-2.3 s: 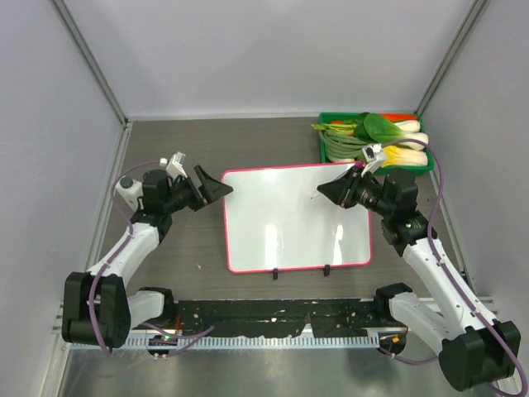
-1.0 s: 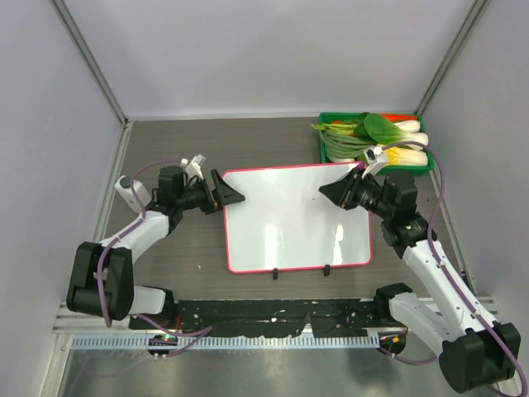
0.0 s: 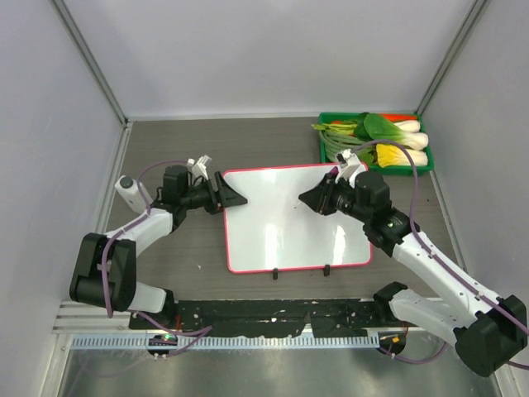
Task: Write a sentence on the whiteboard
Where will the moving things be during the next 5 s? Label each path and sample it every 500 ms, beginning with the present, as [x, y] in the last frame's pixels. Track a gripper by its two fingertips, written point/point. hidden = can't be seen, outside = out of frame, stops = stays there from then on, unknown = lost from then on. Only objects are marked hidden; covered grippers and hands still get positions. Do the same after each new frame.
magenta marker: [316, 189] [308, 189] [299, 189] [290, 187] [277, 185] [265, 186] [255, 187] [254, 189] [253, 191] [251, 197] [254, 198]
robot's left gripper: [237, 205]/[246, 200] [239, 206]/[247, 202] [240, 211]/[248, 208] [234, 207]/[242, 205] [235, 211]/[238, 211] [234, 215]/[237, 215] stops
robot's right gripper: [301, 196]/[303, 196] [293, 196]/[296, 195] [284, 198]/[287, 197] [277, 196]/[279, 196] [264, 196]/[267, 195] [251, 195]/[254, 193] [245, 191]/[248, 190] [246, 194]/[249, 193] [246, 195]/[249, 194] [244, 204]/[247, 202] [244, 207]/[247, 206]

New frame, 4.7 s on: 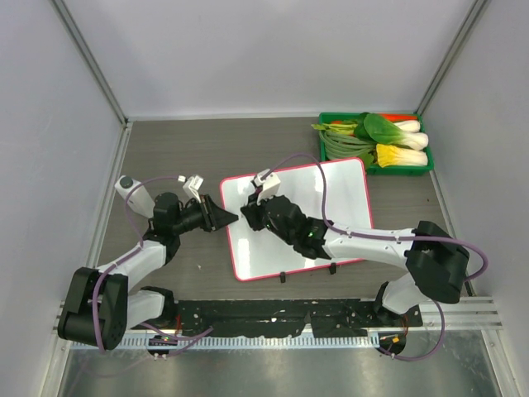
magenta marker: [250, 202] [257, 194] [260, 192] [259, 194] [256, 197] [257, 198] [259, 200] [263, 200] [265, 196] [266, 197] [267, 202]
robot's right gripper: [243, 208]/[246, 206] [247, 199]/[250, 198] [251, 196]/[255, 195] [252, 198]/[255, 197] [247, 202]/[251, 201] [247, 203]/[250, 201] [253, 205]/[256, 204] [255, 204]/[258, 203] [257, 201]/[261, 200] [258, 201]/[262, 200] [259, 206]/[262, 205]

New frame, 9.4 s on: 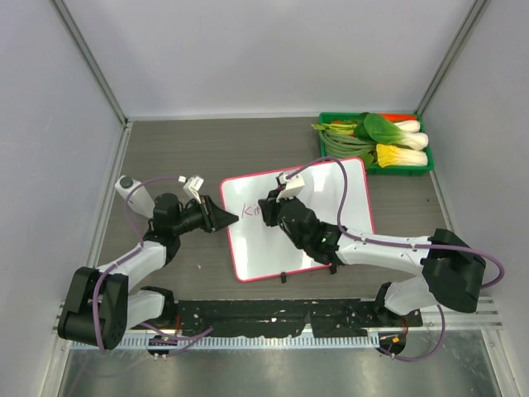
magenta marker: [269, 197] [272, 198] [275, 200] [278, 198] [281, 192] [279, 195] [280, 195] [281, 192] [281, 185] [281, 184] [283, 189]
robot's right gripper: [261, 200]/[265, 199] [265, 199]/[268, 198] [267, 203]/[270, 203] [269, 200]/[273, 200] [270, 196]/[274, 195] [269, 198]/[272, 197] [269, 203]/[273, 202] [272, 202]/[275, 201] [271, 188]/[274, 187] [272, 187]/[275, 187] [273, 193]/[277, 192]

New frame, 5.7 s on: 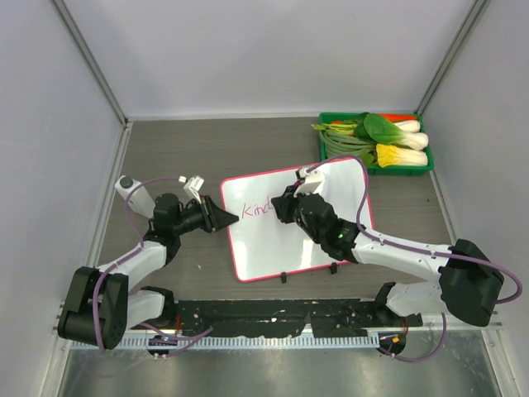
magenta marker: [284, 194] [285, 197] [286, 196] [287, 190] [287, 192] [288, 195] [288, 195] [289, 192] [290, 191] [293, 192] [297, 193]
robot's right gripper: [274, 199]/[277, 198] [275, 201]/[278, 201] [276, 201]/[279, 200] [276, 193]/[280, 193] [277, 195]/[281, 195] [279, 199]/[282, 199] [278, 201]/[281, 200] [279, 195]/[282, 195] [281, 194]/[284, 194] [284, 200]/[288, 199] [286, 194]/[289, 194]

